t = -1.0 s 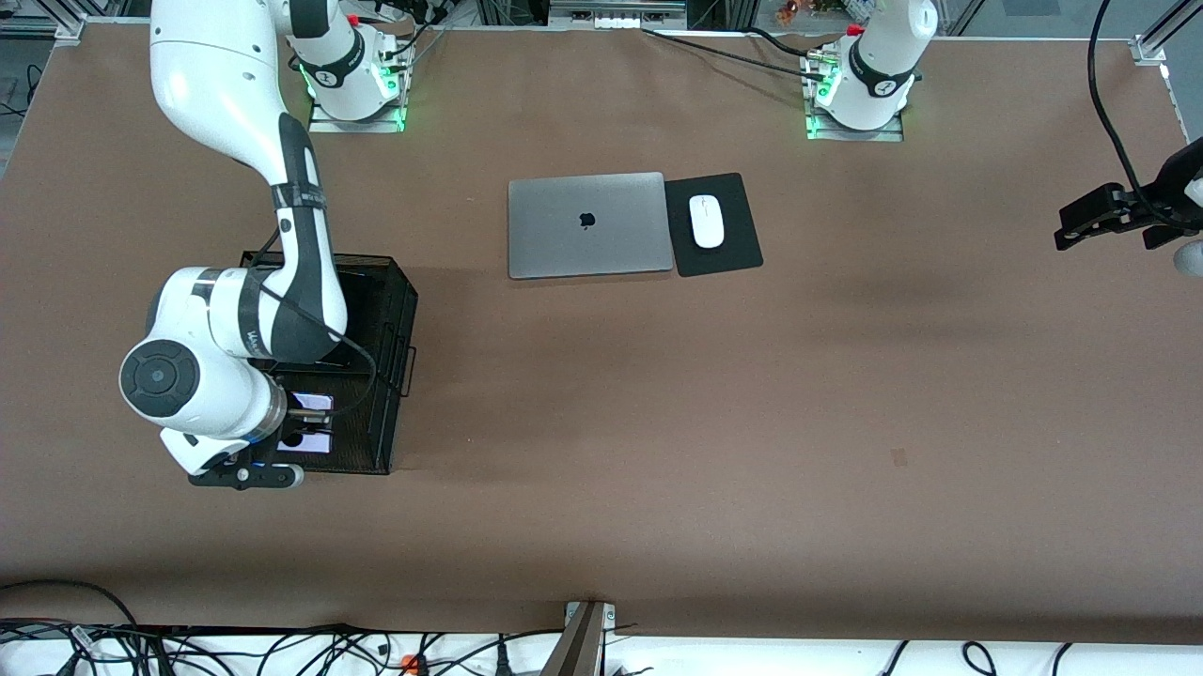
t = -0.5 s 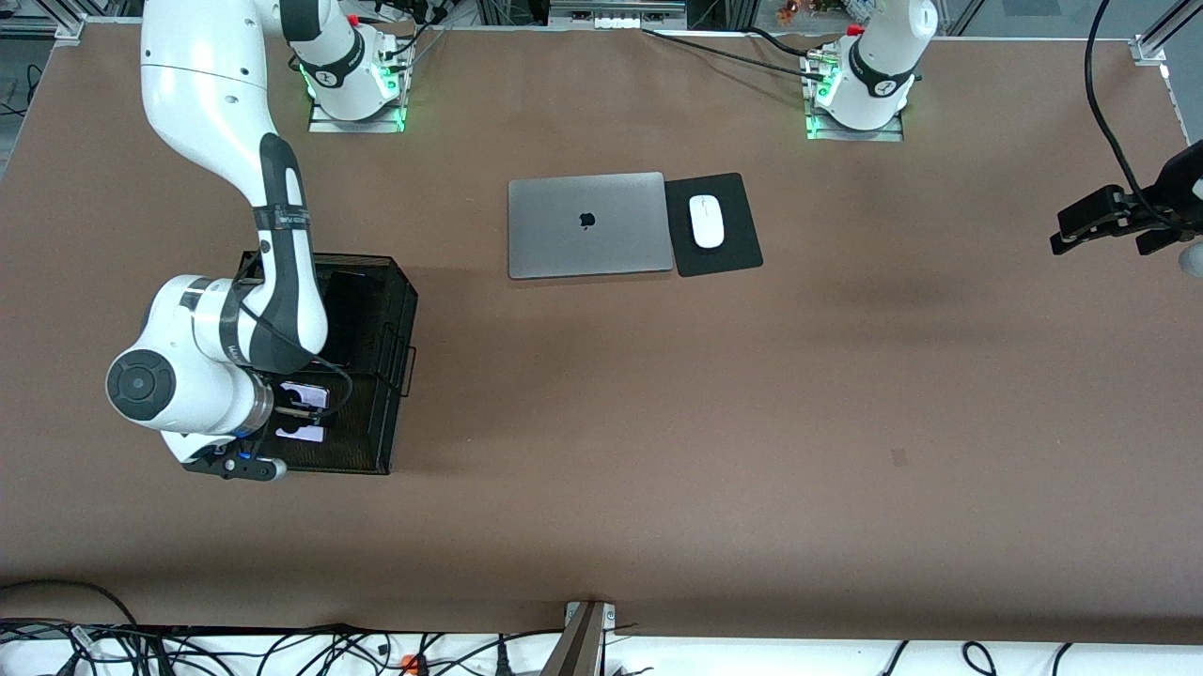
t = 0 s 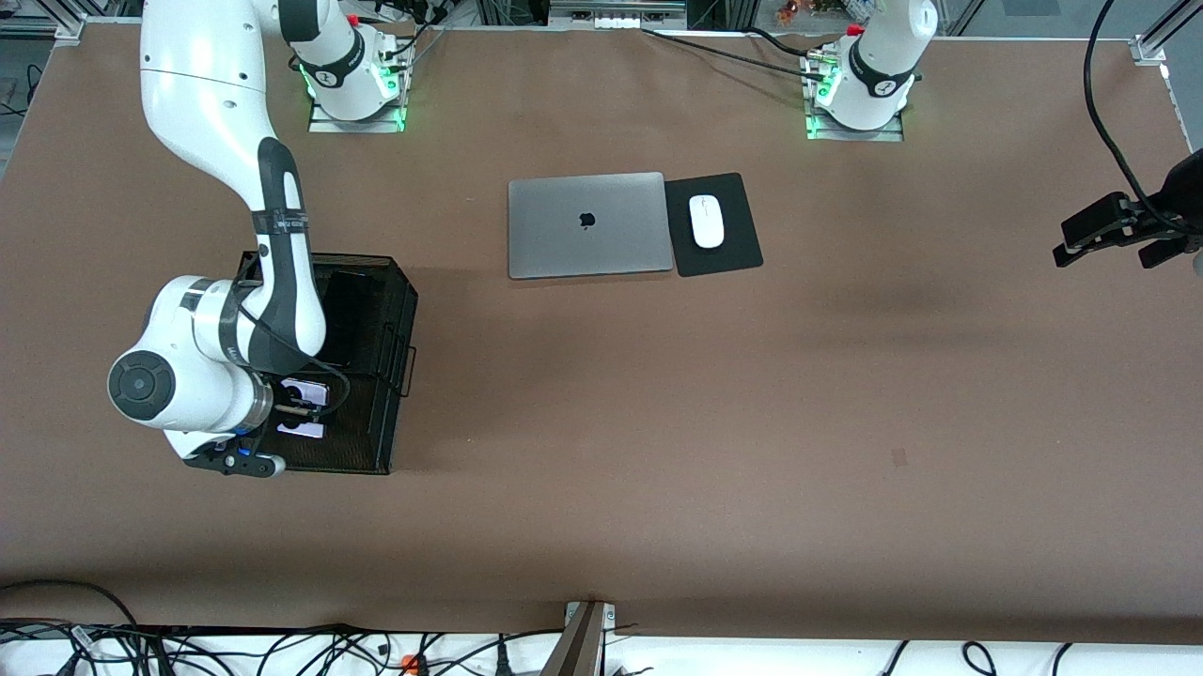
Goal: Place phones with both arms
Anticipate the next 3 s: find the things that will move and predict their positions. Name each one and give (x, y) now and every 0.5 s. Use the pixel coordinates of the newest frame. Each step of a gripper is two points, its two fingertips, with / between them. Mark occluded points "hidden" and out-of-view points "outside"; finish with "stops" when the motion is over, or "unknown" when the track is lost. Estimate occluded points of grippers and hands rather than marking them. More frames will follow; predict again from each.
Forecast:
robot's right gripper: (280, 408)/(327, 416) (266, 400)/(318, 410) (195, 344)/(252, 355) (127, 315)/(185, 329) (78, 302)/(144, 317) (43, 316)/(112, 325) (71, 300)/(139, 307)

